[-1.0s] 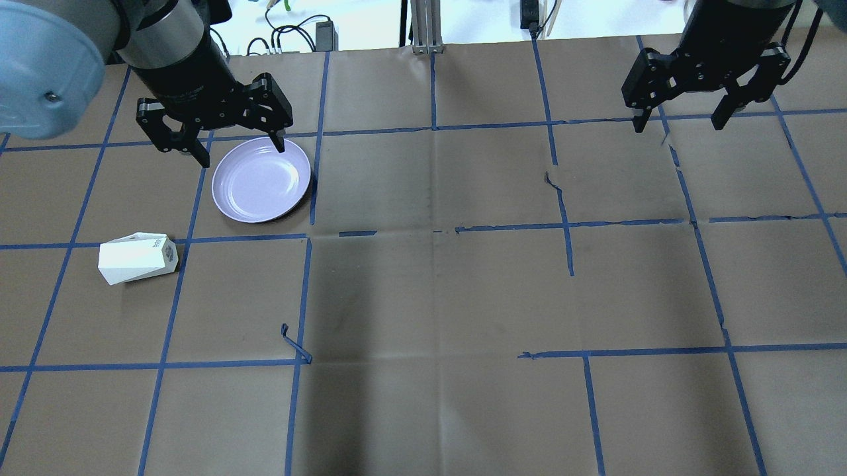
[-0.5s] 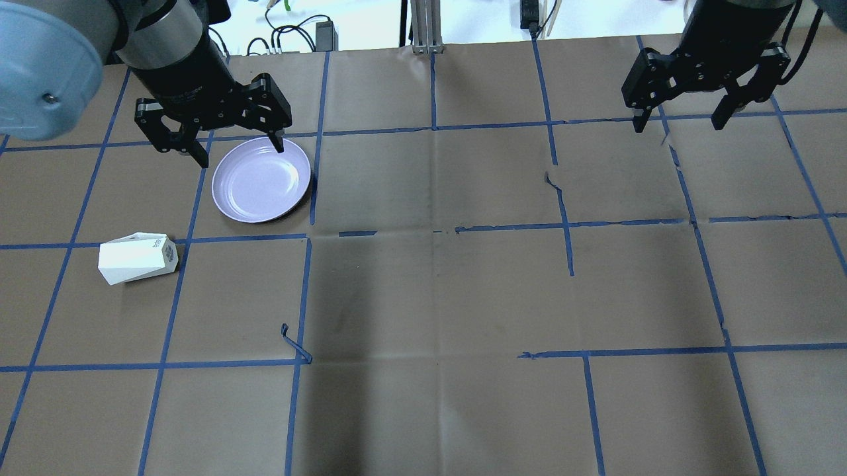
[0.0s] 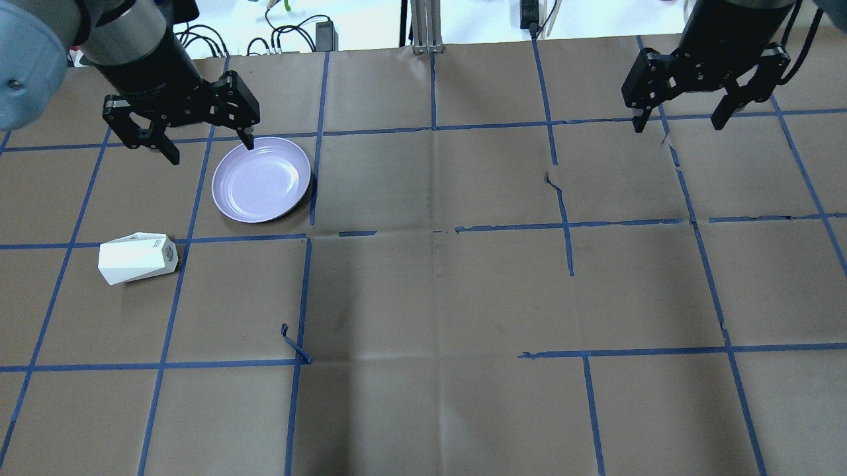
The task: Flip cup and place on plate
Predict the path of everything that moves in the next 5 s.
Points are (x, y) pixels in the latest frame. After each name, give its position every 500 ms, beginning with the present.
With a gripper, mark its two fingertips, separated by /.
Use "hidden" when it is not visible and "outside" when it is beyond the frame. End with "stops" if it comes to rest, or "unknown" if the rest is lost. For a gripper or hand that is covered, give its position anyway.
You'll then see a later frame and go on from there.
white faceted cup: (136, 258) (136, 258) (136, 258) (136, 258) (136, 258) (136, 258) (136, 258) (134, 256) (132, 255) (102, 241) (63, 221)
robot's left gripper: (179, 161)/(248, 148) (45, 159)/(107, 150) outside outside/(2, 215) (60, 249)/(55, 231) (113, 263)/(94, 248) (132, 269)/(107, 251) (135, 257)/(114, 242) (129, 248)/(128, 247) (101, 233)/(99, 231) (47, 201)/(46, 199)

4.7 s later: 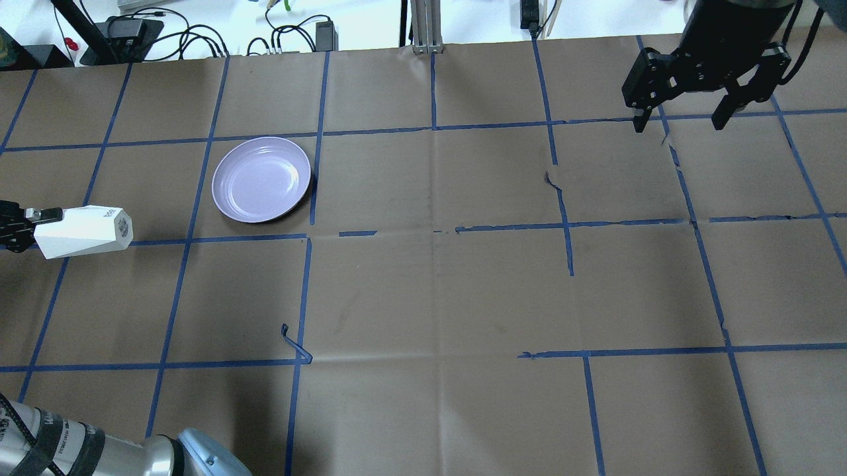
white faceted cup: (82, 231) (49, 214) (104, 180) (152, 175) (198, 172) (241, 170) (253, 180) stops
robot's left gripper: (74, 218)/(73, 217) (39, 192)/(38, 190) (105, 158)/(107, 156) (203, 127)/(205, 126) (242, 132)/(245, 132) (271, 158)/(273, 157) (279, 170)/(283, 170) (263, 170)/(296, 166) (236, 164)/(291, 157) (219, 180)/(286, 171) (202, 186)/(273, 182)

